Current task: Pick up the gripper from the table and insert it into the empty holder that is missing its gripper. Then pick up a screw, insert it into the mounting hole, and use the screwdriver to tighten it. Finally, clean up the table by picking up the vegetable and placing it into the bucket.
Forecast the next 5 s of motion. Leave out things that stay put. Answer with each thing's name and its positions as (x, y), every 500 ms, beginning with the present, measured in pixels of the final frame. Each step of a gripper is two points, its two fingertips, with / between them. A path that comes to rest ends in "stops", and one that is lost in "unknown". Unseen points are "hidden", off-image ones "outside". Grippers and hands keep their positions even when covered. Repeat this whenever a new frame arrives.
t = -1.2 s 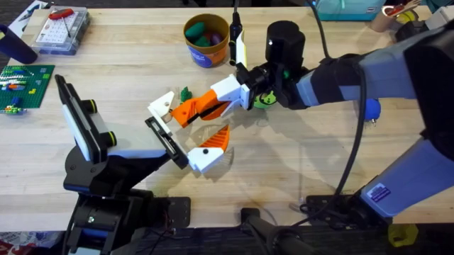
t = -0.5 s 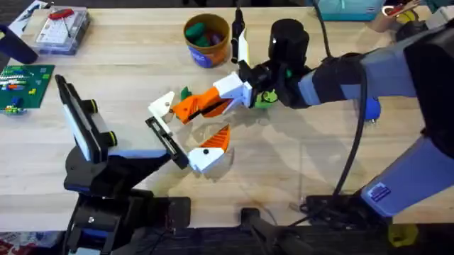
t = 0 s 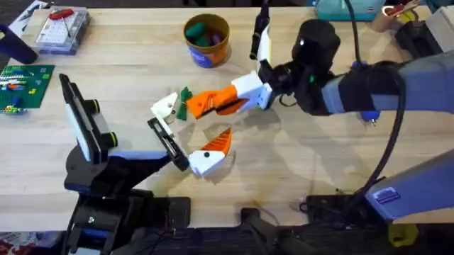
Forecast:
orange gripper finger: (204, 103) (204, 118) (202, 119) (201, 118) (199, 117) (198, 115) (197, 114) (194, 112) (193, 111) (191, 110) (189, 107)
robot's left gripper: (208, 102)/(233, 131) (213, 107)/(237, 138) (215, 109)/(237, 141) (216, 109)/(238, 141) (216, 109)/(238, 142) (216, 109)/(238, 142) (215, 109)/(237, 141) (214, 108)/(237, 140) (214, 108)/(237, 139) stops
robot's right gripper: (219, 107)/(219, 107) (218, 122)/(218, 122) (217, 123)/(217, 123) (217, 123)/(217, 123) (214, 118)/(214, 118) (211, 120)/(211, 120) (210, 117)/(210, 117) (206, 115)/(206, 115) (204, 115)/(204, 115) (197, 111)/(197, 111) (192, 111)/(192, 111)

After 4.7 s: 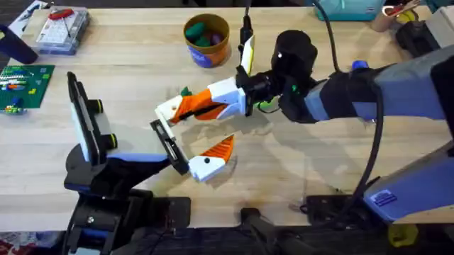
robot's right gripper: (196, 110)/(196, 110) (190, 110)/(190, 110) (190, 109)/(190, 109) (190, 109)/(190, 109) (178, 98)/(189, 120) (178, 98)/(190, 120) (200, 86)/(207, 110) (219, 72)/(221, 96) (221, 71)/(222, 93) (253, 43)/(257, 69) (306, 71)/(329, 81)

